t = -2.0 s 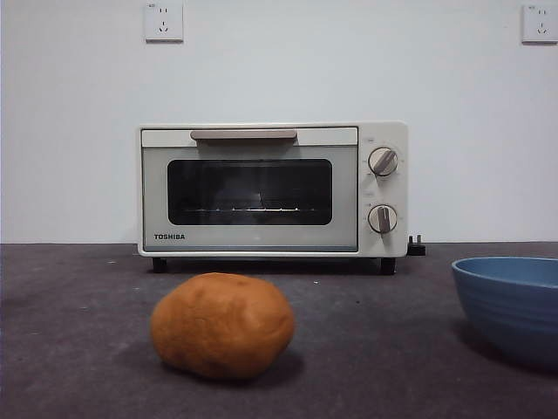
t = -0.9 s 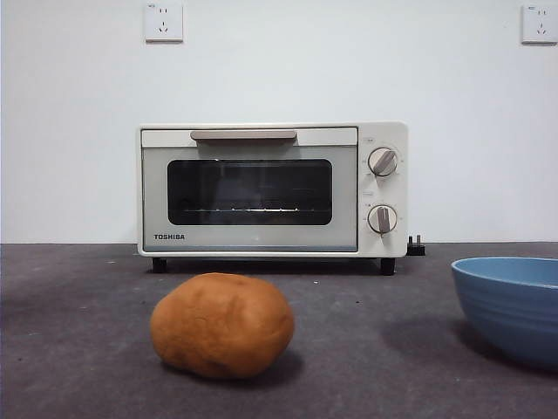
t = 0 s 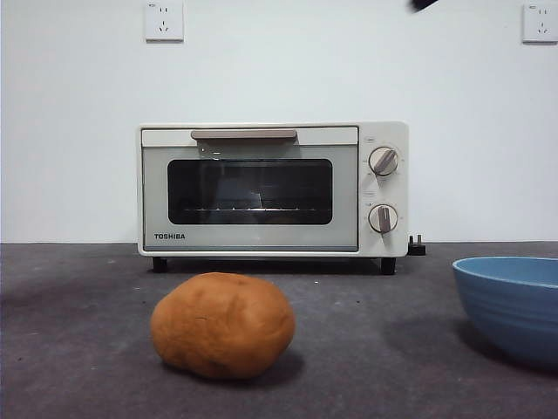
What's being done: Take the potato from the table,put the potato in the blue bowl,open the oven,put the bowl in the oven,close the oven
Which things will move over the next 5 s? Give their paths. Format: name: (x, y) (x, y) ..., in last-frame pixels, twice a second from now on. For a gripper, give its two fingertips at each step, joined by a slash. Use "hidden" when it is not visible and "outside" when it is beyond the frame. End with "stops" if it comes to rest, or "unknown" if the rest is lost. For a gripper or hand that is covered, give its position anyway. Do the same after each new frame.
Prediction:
orange-brown potato: (222, 326) (222, 326) (222, 326) (223, 324) (242, 287) (307, 78) (498, 84) (523, 213) (532, 268) (542, 294) (542, 299)
right gripper: (362, 0)/(412, 10) (203, 110)/(275, 157) (157, 277)/(257, 279) (173, 370)/(270, 341) (231, 330)/(298, 305) (292, 101)/(350, 118) (483, 112)/(543, 126) (504, 245)/(556, 241) (515, 298)/(556, 288) (504, 250)/(556, 246) (499, 31)/(556, 47)

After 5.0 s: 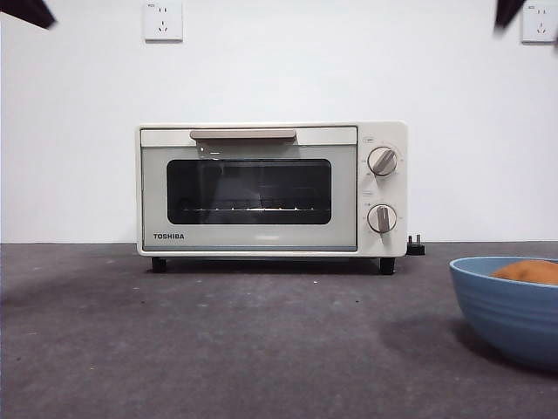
oven door with glass window: (249, 189) (249, 189) (249, 189) (247, 189) (240, 207) (235, 248) (235, 258) stops
left gripper: (50, 27)/(55, 22) (178, 84)/(182, 80) (222, 130)/(227, 129) (216, 135)/(221, 133) (212, 186)/(219, 184) (200, 247)/(208, 245) (195, 234)/(202, 232) outside outside outside outside
right gripper: (499, 31)/(556, 47) outside outside outside outside outside outside outside outside (556, 218)/(556, 223) (556, 264)/(556, 272)

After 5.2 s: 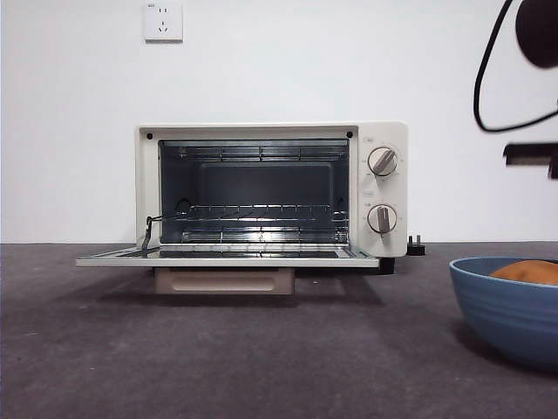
orange-brown potato: (542, 299) (535, 297) hidden hidden (287, 174) (288, 182) hidden hidden hidden hidden hidden
blue bowl: (543, 312) (530, 305) (399, 130) (315, 161) (285, 179) (286, 188) (283, 192) stops
right gripper: (556, 284)/(556, 292) (556, 298)/(556, 300) (452, 137)/(458, 141) (357, 167)/(362, 169) (320, 187)/(325, 189) (316, 195)/(322, 197) (309, 190)/(326, 197) (312, 175)/(329, 182) (317, 148)/(336, 154) (326, 88)/(338, 91) outside

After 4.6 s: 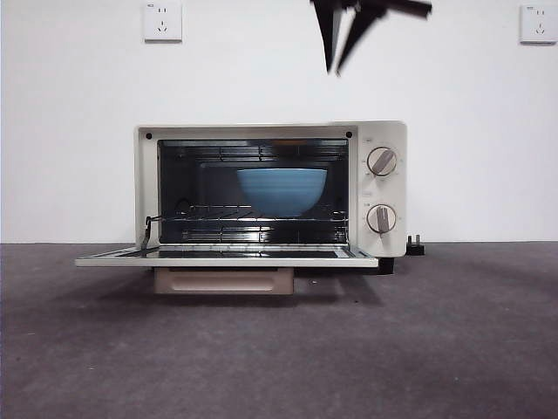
oven door with glass window: (235, 258) (235, 258) (235, 258) (235, 258) (235, 258) (235, 258) (235, 255) (239, 222) (247, 194) (249, 189) (249, 189)
left gripper: outside outside outside (80, 163)/(87, 158) (67, 269)/(73, 264) (82, 299)/(87, 295) (93, 286)/(97, 282) (118, 238)/(121, 235) (145, 161)/(147, 157) (140, 120)/(143, 116) (131, 104)/(134, 100)

